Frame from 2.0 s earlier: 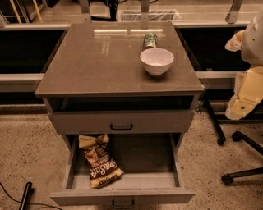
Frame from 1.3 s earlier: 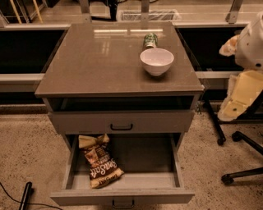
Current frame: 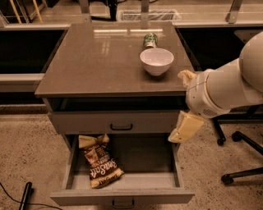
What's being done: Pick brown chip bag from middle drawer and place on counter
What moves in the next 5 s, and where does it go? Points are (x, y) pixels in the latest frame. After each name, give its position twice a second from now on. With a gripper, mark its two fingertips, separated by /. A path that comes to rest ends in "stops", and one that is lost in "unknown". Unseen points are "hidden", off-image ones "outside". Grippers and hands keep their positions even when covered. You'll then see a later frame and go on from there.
robot gripper: (178, 75)/(170, 140) (165, 98)/(154, 154) (157, 109)/(146, 161) (150, 114)/(141, 164) (144, 120)/(136, 167) (134, 128)/(126, 172) (131, 132)/(122, 173) (131, 134)/(121, 174) (128, 137)/(118, 177) (126, 138)/(115, 177) (128, 134)/(114, 170)

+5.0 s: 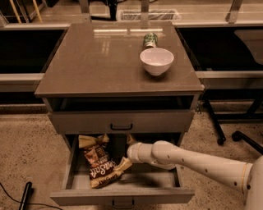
brown chip bag: (99, 161) (99, 161) (99, 161) (99, 161) (97, 161) (97, 161) (97, 161) (94, 160) stops
robot gripper: (128, 134)/(114, 170) (121, 135)/(110, 171) (115, 137)/(106, 173) (110, 139)/(101, 171) (105, 144)/(98, 167) (103, 149)/(99, 163) (101, 153)/(101, 158) (100, 153)/(100, 157) (99, 154)/(99, 158) (99, 153)/(99, 161) (103, 143)/(99, 170)

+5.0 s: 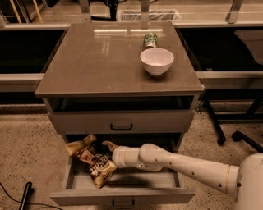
brown chip bag: (92, 160) (92, 160) (92, 160) (93, 160) (93, 159) (91, 158) (88, 157) (85, 158) (80, 160) (63, 153) (56, 130)
robot gripper: (103, 143)/(99, 170) (106, 139)/(100, 175) (106, 140)/(99, 174) (103, 145)/(98, 170) (101, 150)/(97, 165) (97, 156)/(96, 163) (94, 158)/(94, 162) (95, 164)/(96, 167) (93, 170)/(94, 174) (80, 165)/(80, 170) (73, 141)/(72, 145)

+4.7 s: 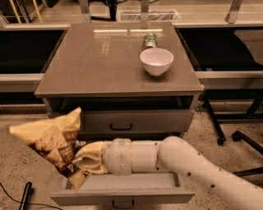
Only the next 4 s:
brown chip bag: (57, 145) (55, 122) (53, 105) (53, 86) (58, 61) (70, 44) (78, 49) (81, 59) (81, 59)
robot gripper: (74, 158)/(73, 162) (72, 132)/(72, 137) (70, 113)/(69, 118) (69, 92)/(68, 97) (70, 62)/(70, 66) (78, 41)/(78, 49) (83, 33)/(83, 46) (88, 25)/(86, 54) (94, 8)/(90, 66)

